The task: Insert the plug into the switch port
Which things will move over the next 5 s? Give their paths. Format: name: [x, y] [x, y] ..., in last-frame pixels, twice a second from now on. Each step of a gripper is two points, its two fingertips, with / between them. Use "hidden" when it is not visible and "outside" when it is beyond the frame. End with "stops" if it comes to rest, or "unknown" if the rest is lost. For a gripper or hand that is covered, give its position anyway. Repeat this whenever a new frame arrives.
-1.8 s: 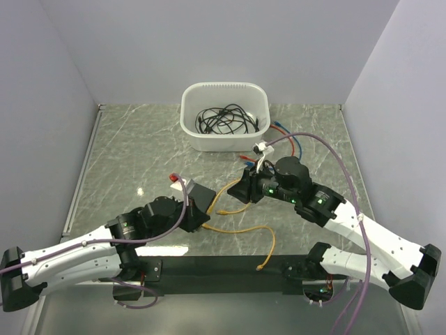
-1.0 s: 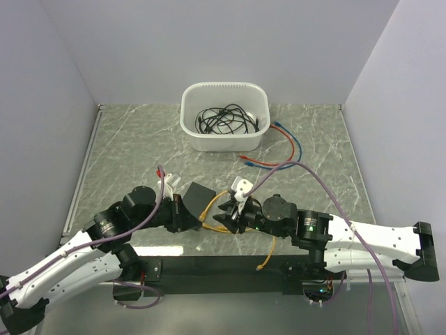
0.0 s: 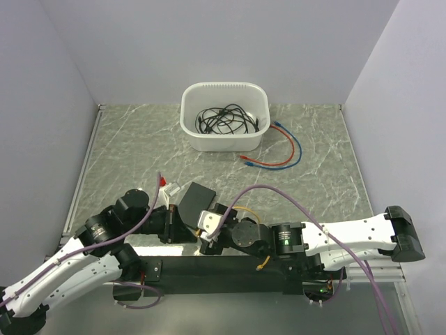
yellow network cable: [233, 224] [232, 227] [231, 231] [230, 238] [232, 245] [226, 254] [223, 256] [222, 254] [217, 253] [212, 252] [210, 251]
robot's left gripper: [197, 238]/[197, 238] [195, 240]/[195, 240] [194, 240]/[194, 240] [194, 239]/[194, 239] [192, 226]/[196, 226] [185, 211]/[197, 211] [186, 197]/[198, 195] [181, 193]/[192, 189] [179, 194]/[189, 189] [182, 194]/[190, 190] [183, 198]/[190, 194]
robot's right gripper: [200, 236]/[208, 211] [195, 238]/[201, 214] [194, 238]/[196, 228] [196, 240]/[197, 234] [198, 233]/[200, 229] [208, 218]/[210, 215] [213, 217]/[215, 215] [218, 219]/[220, 217] [216, 221]/[218, 219] [212, 221]/[214, 219] [210, 222]/[212, 220]

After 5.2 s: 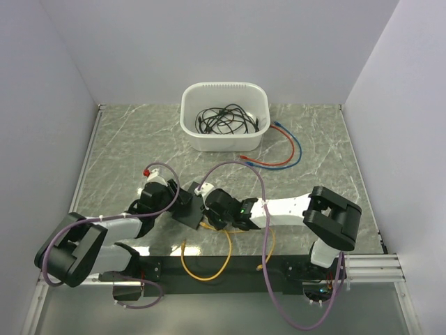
black network switch: [194, 205] [194, 206] [194, 206] [193, 205] [193, 205] [192, 205] [188, 202] [186, 204] stops
yellow network cable: [210, 251] [208, 252] [205, 252] [201, 253] [201, 253] [199, 253] [188, 252] [187, 254] stops
yellow network cable: [248, 238] [247, 239] [246, 240] [245, 240] [244, 240] [243, 240] [229, 249] [226, 250] [222, 252] stops
robot's left gripper: [183, 197]/[191, 194] [184, 197]/[191, 194] [184, 197]/[191, 194] [183, 195]/[189, 192] [183, 194]/[189, 191] [181, 195]/[188, 192] [197, 201]/[202, 198] [187, 204]/[195, 201] [181, 199]/[191, 195] [174, 186]/[183, 181] [167, 189]/[177, 183]
robot's right gripper: [210, 222]/[212, 220] [209, 223]/[211, 221] [207, 224]/[210, 222] [205, 223]/[207, 221] [204, 222]/[206, 220] [202, 221]/[204, 220] [193, 221]/[195, 219] [187, 225]/[197, 216] [187, 229]/[201, 217] [191, 230]/[207, 217] [191, 223]/[208, 213]

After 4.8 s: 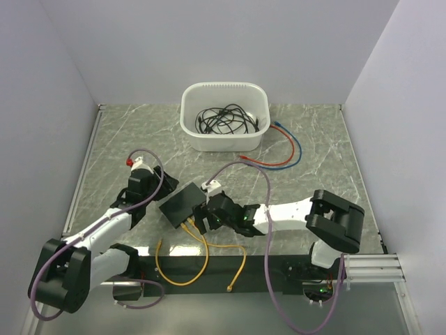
red network cable: [275, 151] [275, 151] [275, 151] [275, 151] [275, 151] [275, 151] [275, 151] [274, 153] [273, 158] [270, 161] [267, 164]
blue network cable: [281, 151] [281, 151] [281, 151] [281, 151] [281, 151] [281, 151] [281, 151] [281, 152] [280, 155] [277, 160] [274, 165]
robot's left gripper: [167, 187]/[177, 181] [166, 190]/[176, 184] [162, 188]/[173, 182] [159, 184]/[170, 179] stops
robot's right gripper: [195, 224]/[212, 214] [185, 218]/[202, 209] [185, 216]/[202, 206] [214, 173]/[233, 169] [248, 161]/[265, 163] [242, 154]/[259, 156] [243, 155]/[256, 156] [243, 155]/[254, 156] [244, 166]/[256, 167] [239, 169]/[251, 170] [237, 172]/[242, 171]

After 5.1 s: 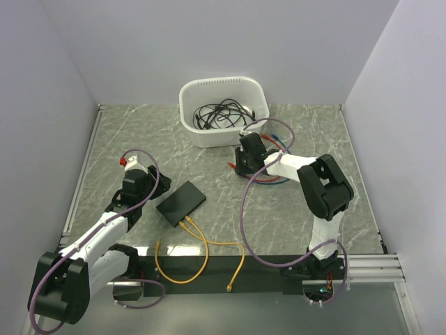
red network cable: [266, 165] [267, 167] [266, 180] [261, 198] [249, 201] [238, 202] [234, 203] [234, 204] stops
robot's left gripper: [159, 185]/[169, 179] [159, 185]/[169, 179] [159, 185]/[169, 180] [167, 181]/[175, 178] [183, 184]/[187, 183] [197, 188]/[200, 188] [197, 186]/[200, 186] [198, 186]/[200, 186] [198, 186]/[199, 186] [199, 186]/[199, 186] [199, 189]/[199, 190]
robot's right gripper: [236, 172]/[241, 172] [237, 173]/[242, 173] [237, 173]/[238, 173] [232, 191]/[233, 191] [219, 192]/[219, 192] [213, 195]/[214, 195] [211, 199]/[211, 198] [209, 201]/[209, 201] [208, 201]/[208, 201] [206, 204]/[211, 199] [207, 201]/[211, 196]

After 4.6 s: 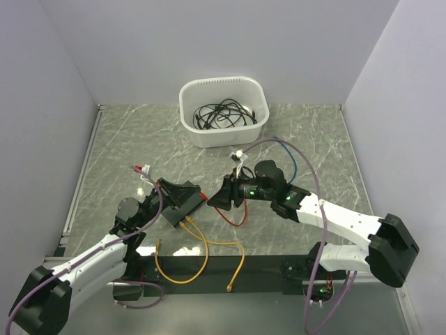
red network cable: [231, 204] [230, 206] [229, 207] [229, 208] [229, 209] [229, 209] [228, 209] [228, 209] [231, 210] [241, 209] [249, 215]
robot's left gripper: [199, 186]/[199, 187] [199, 190]/[199, 190] [199, 190]/[199, 191] [200, 191]/[200, 192] [200, 191]/[200, 191] [200, 191]/[200, 191] [199, 191]/[200, 191] [199, 190]/[199, 191] [199, 191]/[199, 191] [189, 187]/[196, 187] [171, 185]/[186, 180]
robot's right gripper: [207, 202]/[214, 197] [206, 202]/[210, 197] [204, 201]/[206, 198] [204, 200]/[205, 198] [203, 200]/[204, 198] [202, 200]/[203, 198] [201, 200]/[203, 198] [201, 201]/[202, 199] [202, 202]/[203, 201] [210, 200]/[211, 200] [213, 212]/[215, 211]

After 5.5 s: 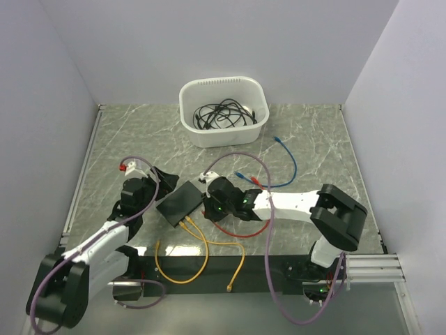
yellow network cable: [221, 251] [221, 251] [221, 251] [221, 251] [223, 250] [224, 249] [225, 248] [226, 247] [228, 244] stops
red network cable: [246, 217] [241, 216] [239, 215] [239, 215] [236, 216] [236, 215] [236, 214] [235, 212] [232, 208] stops
robot's left gripper: [164, 183]/[177, 176] [169, 187]/[179, 180] [173, 189]/[181, 183] stops
robot's right gripper: [206, 216]/[208, 215] [200, 218]/[202, 217] [198, 217]/[200, 215] [198, 218]/[200, 216] [197, 218]/[199, 217] [198, 215]/[200, 214] [197, 216]/[199, 215] [198, 214]/[200, 212] stops

